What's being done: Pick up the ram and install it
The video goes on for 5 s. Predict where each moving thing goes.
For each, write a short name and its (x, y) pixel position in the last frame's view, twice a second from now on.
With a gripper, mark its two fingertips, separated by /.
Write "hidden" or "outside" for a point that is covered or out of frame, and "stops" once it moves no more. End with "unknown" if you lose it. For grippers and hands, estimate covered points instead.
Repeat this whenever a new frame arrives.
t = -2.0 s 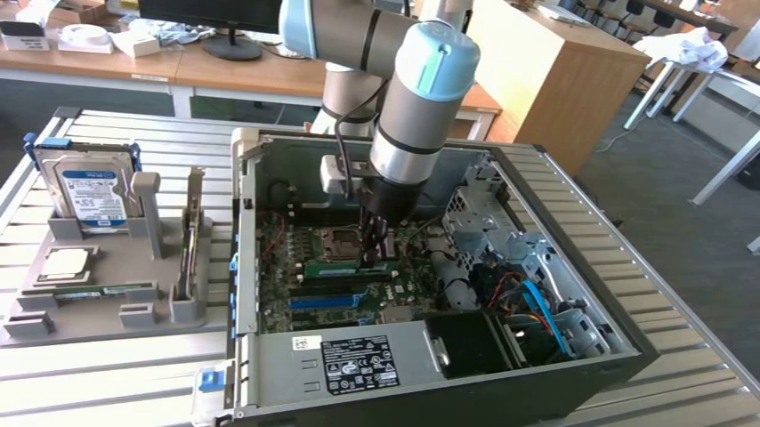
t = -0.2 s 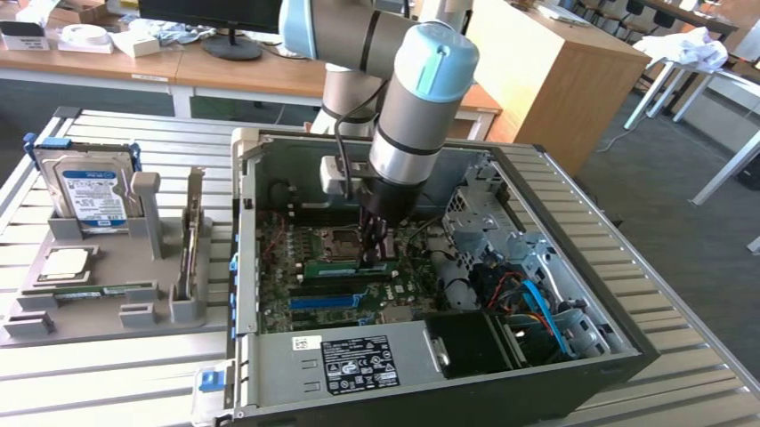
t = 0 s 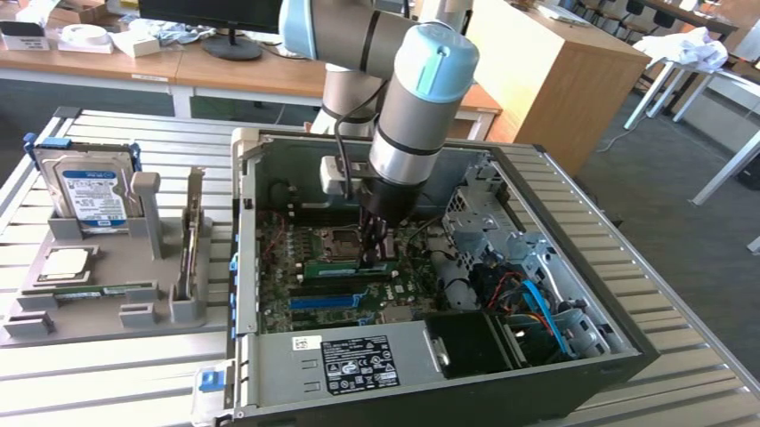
gripper: (364, 268)/(364, 268) (363, 268)/(364, 269) (363, 269)/(363, 269) (363, 269)/(363, 270) (363, 270)/(363, 271) (363, 270)/(363, 271) (362, 268)/(363, 273) (361, 263)/(365, 278) (362, 262)/(365, 277) (364, 255)/(367, 269) (367, 244)/(371, 259)

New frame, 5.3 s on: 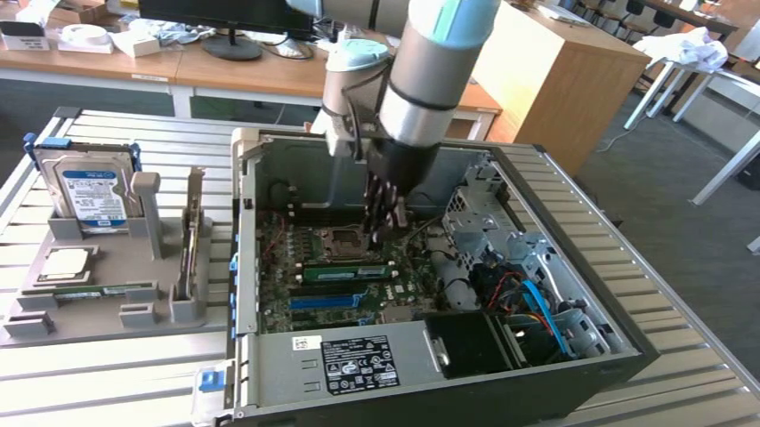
gripper: (369, 237)/(373, 252) (372, 225)/(376, 240) (375, 213)/(380, 228) (378, 203)/(383, 217) (380, 196)/(385, 211) (380, 195)/(385, 210) (380, 195)/(385, 210) (381, 196)/(385, 209) (382, 201)/(383, 204) stops

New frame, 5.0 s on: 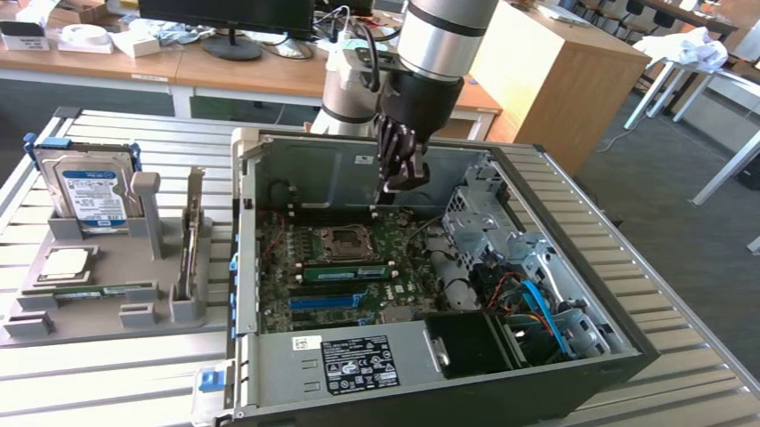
gripper: (383, 202)/(383, 203) (387, 202)/(387, 203) (394, 203)/(394, 203) (400, 203)/(400, 203) (406, 203)/(406, 203) (411, 203)/(411, 203) (411, 203)/(411, 203) (411, 204)/(411, 204) (410, 206)/(410, 207) (409, 211)/(409, 211) (407, 214)/(407, 215)

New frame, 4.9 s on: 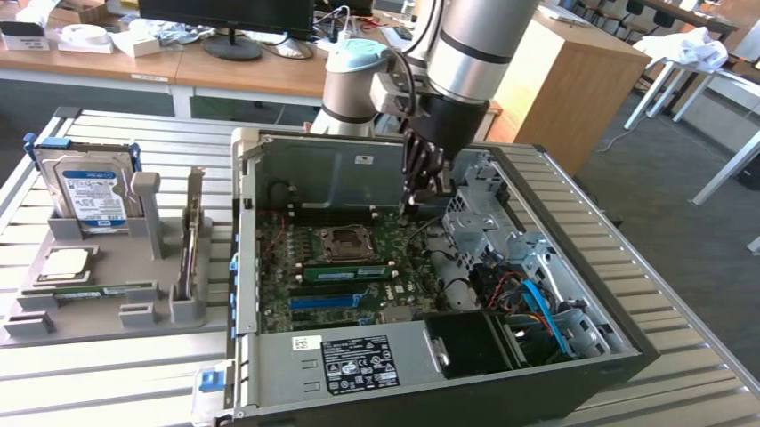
gripper: (408, 214)/(408, 214) (406, 217)/(406, 217) (405, 221)/(405, 221) (404, 225)/(404, 225) (402, 229)/(402, 229) (401, 232)/(401, 232) (400, 235)/(400, 235) (399, 238)/(399, 238) (398, 240)/(398, 240) stops

